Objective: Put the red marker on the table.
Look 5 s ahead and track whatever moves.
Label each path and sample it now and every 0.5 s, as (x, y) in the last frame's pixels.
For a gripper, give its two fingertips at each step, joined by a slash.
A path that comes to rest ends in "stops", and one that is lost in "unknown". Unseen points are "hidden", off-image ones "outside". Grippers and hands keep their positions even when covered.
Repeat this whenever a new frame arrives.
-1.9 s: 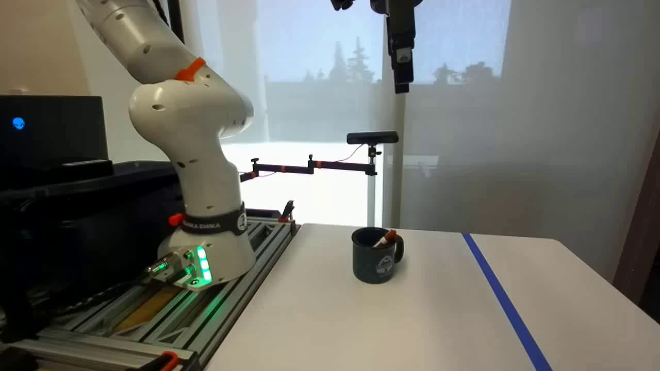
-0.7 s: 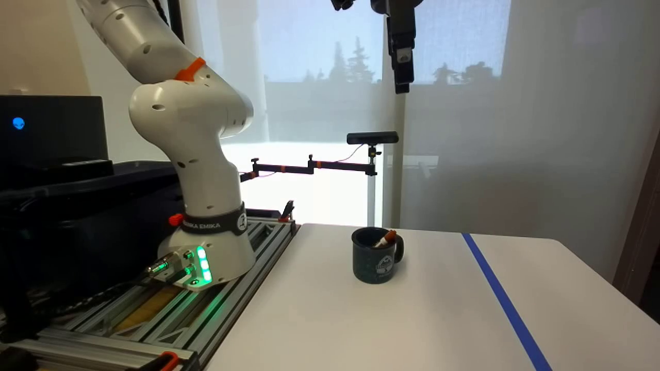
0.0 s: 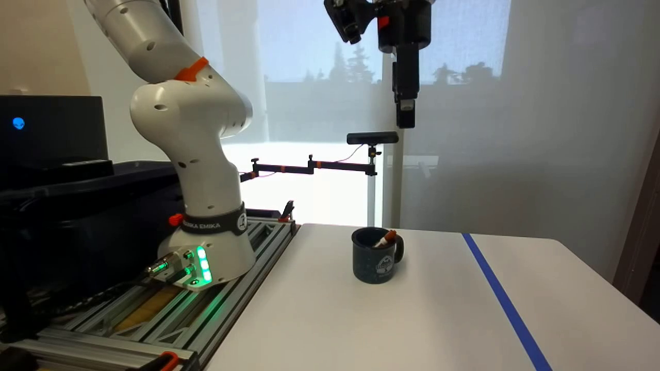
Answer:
gripper: (407, 129)/(403, 128) (400, 167)/(393, 158) (408, 176)/(396, 166) (417, 183)/(403, 172) (410, 198)/(396, 185) (397, 203)/(385, 189) (403, 204)/(389, 190) (405, 218)/(390, 203) (405, 220)/(396, 204) (399, 224)/(394, 207) (395, 239)/(388, 219)

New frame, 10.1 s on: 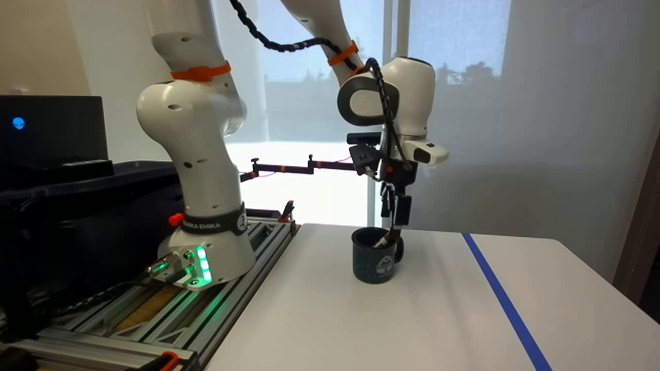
red marker: (376, 246) (376, 246) (376, 246) (376, 246) (376, 246) (376, 246) (377, 246) (377, 247) (376, 247) (371, 240) (370, 226)
gripper: (394, 237)/(384, 218) (397, 242)/(385, 225) (395, 244)/(387, 231) (396, 244)/(388, 232) (397, 243)/(389, 232) (396, 241)/(390, 233) (396, 241)/(391, 234) (395, 239)/(392, 235) (395, 238)/(392, 235) (384, 229)/(383, 225) (383, 210)/(382, 207)

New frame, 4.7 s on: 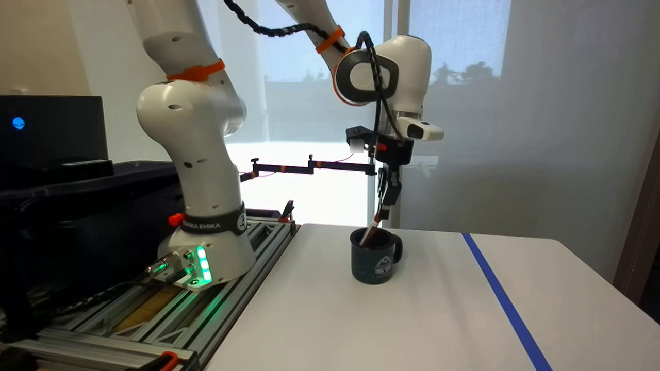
red marker: (369, 233) (371, 219) (374, 225) (376, 233) (379, 242) (386, 265) (393, 280) (397, 292) (399, 304) (401, 313) (402, 320)
gripper: (383, 219)/(381, 216) (385, 203)/(384, 200) (395, 192)/(395, 188) (398, 203)/(399, 199) (392, 232)/(394, 227) (400, 256)/(402, 251) (406, 276)/(408, 270) (415, 290)/(418, 284) (426, 309)/(428, 302) (429, 324)/(431, 317) (430, 328)/(432, 313)

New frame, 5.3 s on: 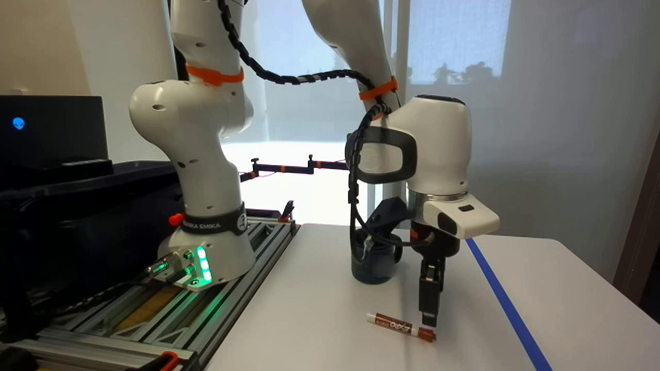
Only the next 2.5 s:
gripper: (429, 323)/(433, 296) (422, 281)/(422, 254) (430, 254)/(420, 229) (428, 248)/(415, 224) stops

